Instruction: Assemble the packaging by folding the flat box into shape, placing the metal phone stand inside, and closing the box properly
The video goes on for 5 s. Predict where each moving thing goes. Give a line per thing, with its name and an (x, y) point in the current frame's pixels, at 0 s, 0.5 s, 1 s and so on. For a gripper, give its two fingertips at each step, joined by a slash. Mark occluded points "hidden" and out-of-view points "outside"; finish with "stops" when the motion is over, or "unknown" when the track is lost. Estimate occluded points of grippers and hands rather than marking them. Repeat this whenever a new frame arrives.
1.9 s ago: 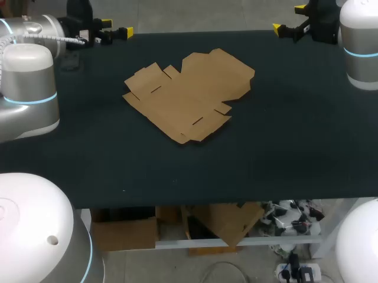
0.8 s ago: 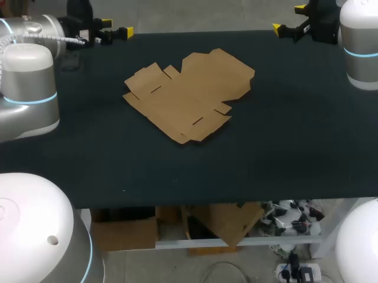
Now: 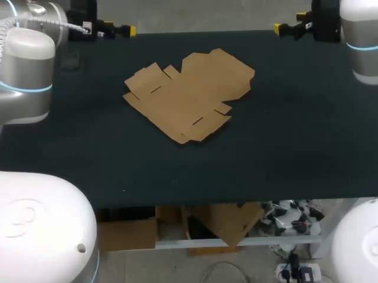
left gripper: (136, 31)/(113, 27) (133, 38)/(113, 36) (132, 41)/(111, 40) (130, 44)/(110, 44) (130, 45)/(110, 45) (131, 52)/(110, 49) (132, 56)/(113, 52) (133, 59)/(116, 54) (134, 59)/(117, 55) (133, 60)/(116, 55) (132, 64)/(117, 59)
right gripper: (275, 28)/(297, 16) (275, 34)/(296, 32) (275, 39)/(296, 40) (275, 44)/(296, 45) (275, 43)/(296, 52) (273, 52)/(294, 67) (272, 56)/(293, 73) (272, 58)/(292, 76) (272, 63)/(293, 80) (274, 73)/(296, 89) (276, 86)/(299, 99)

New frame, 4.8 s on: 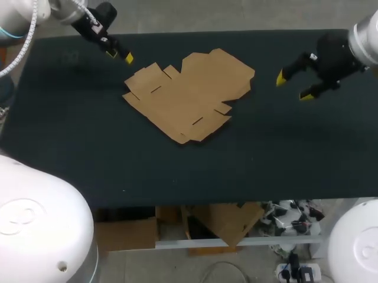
left gripper: (131, 61)/(115, 55) (134, 68)/(120, 64) (136, 75)/(124, 71) (137, 78)/(129, 76) (137, 81)/(134, 81) (138, 81)/(135, 82) (138, 86)/(135, 87) (139, 93)/(136, 94) (140, 90)/(129, 90) (136, 82)/(122, 81) (137, 78)/(122, 77)
right gripper: (277, 84)/(300, 97) (274, 89)/(298, 101) (272, 93)/(296, 104) stops

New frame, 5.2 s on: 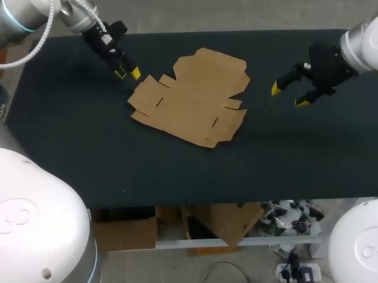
flat brown cardboard box: (193, 99) (193, 99) (192, 99) (192, 101) (195, 107) (198, 109) (198, 110) (198, 110) (199, 111) (199, 113) (199, 115)
left gripper: (139, 77)/(124, 76) (146, 81)/(131, 80) (148, 87)/(139, 87) (146, 90)/(143, 90) (145, 98)/(143, 98) (146, 106)/(144, 107) (148, 105)/(139, 108) (148, 97)/(135, 101) (148, 95)/(134, 100) (148, 103)/(138, 106) (148, 110)/(143, 112)

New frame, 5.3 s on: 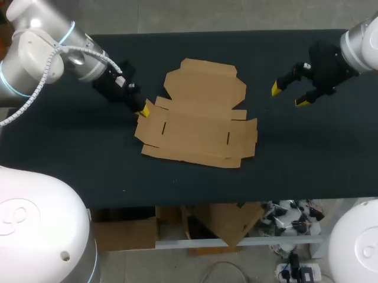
flat brown cardboard box: (199, 116) (206, 122) (203, 123) (202, 126) (203, 129) (204, 130) (204, 131) (208, 133) (207, 131) stops
left gripper: (148, 115)/(145, 116) (152, 124)/(150, 124) (151, 129)/(148, 130) (150, 134)/(148, 134) (151, 136)/(148, 137) (152, 137)/(148, 139) (154, 135)/(146, 139) (154, 137)/(152, 137) (153, 136)/(151, 137) (152, 136)/(150, 137) (153, 135)/(148, 138)

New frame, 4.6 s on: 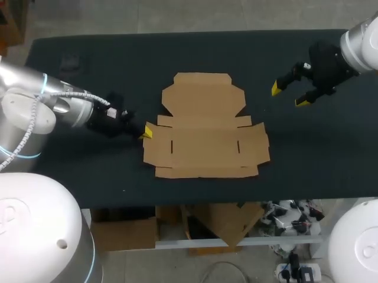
left gripper: (152, 136)/(149, 137) (153, 135)/(147, 138) (153, 130)/(142, 136) (147, 111)/(128, 118) (141, 97)/(119, 103) (132, 94)/(117, 97) (127, 98)/(122, 99) (127, 102)/(126, 103) (129, 103)/(128, 104) (131, 103)/(130, 104) (134, 107)/(133, 108)
right gripper: (272, 93)/(296, 104) (272, 93)/(296, 104) (272, 93)/(296, 104) (272, 93)/(296, 104) (272, 93)/(296, 104) (273, 92)/(297, 103) (277, 92)/(294, 101) (280, 98)/(286, 102) (281, 102)/(283, 103) (279, 104)/(280, 106) (275, 109)/(276, 111)

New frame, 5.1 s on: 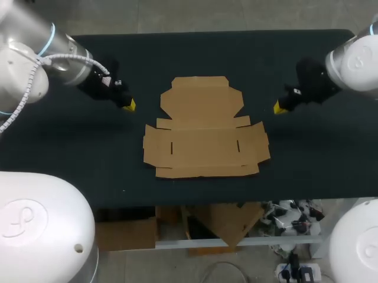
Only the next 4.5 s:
left gripper: (135, 108)/(133, 110) (138, 114)/(137, 115) (141, 112)/(139, 113) (141, 112)/(139, 113) (146, 116)/(145, 117) (146, 118)/(145, 119) (147, 120)/(145, 121) (147, 121)/(146, 122) (149, 122)/(147, 123) (150, 123)/(148, 124)
right gripper: (274, 111)/(275, 112) (270, 113)/(271, 114) (270, 112)/(271, 113) (270, 112)/(271, 113) (265, 116)/(266, 117) (260, 117)/(262, 118) (255, 118)/(257, 120) (251, 119)/(253, 120) (250, 118)/(251, 119) (248, 117)/(250, 119)

